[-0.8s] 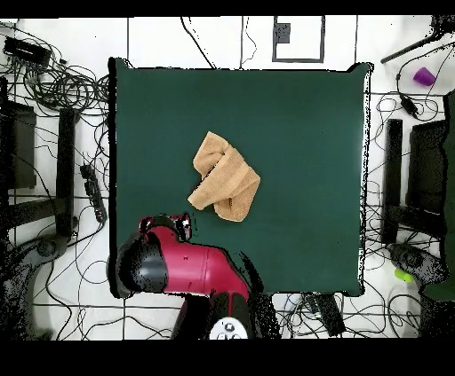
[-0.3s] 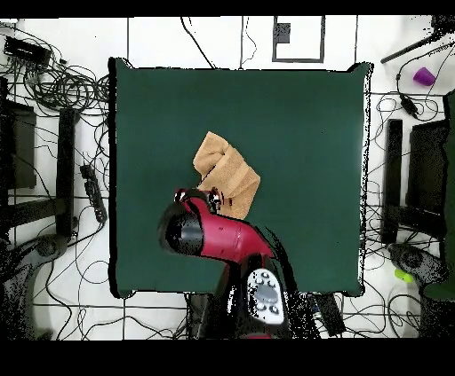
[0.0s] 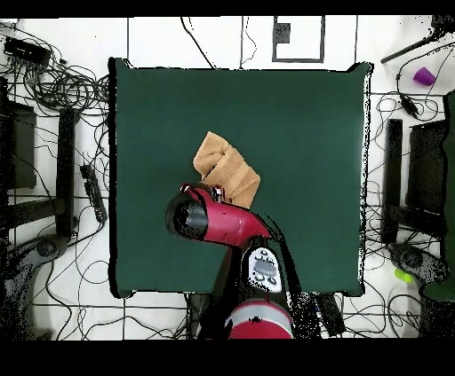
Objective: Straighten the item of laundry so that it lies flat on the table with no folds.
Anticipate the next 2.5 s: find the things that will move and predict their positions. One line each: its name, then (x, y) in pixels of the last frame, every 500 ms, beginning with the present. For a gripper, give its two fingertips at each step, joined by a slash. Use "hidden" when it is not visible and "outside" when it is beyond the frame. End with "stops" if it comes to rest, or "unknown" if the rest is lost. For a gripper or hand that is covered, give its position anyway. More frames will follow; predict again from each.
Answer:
tan towel: (227, 177) (229, 174) (229, 165) (228, 145) (226, 109) (220, 99)
gripper: (201, 185)/(215, 187) (199, 166)/(213, 167) (200, 159)/(214, 159) (202, 136)/(215, 137) (201, 93)/(214, 93) (198, 74)/(198, 74)

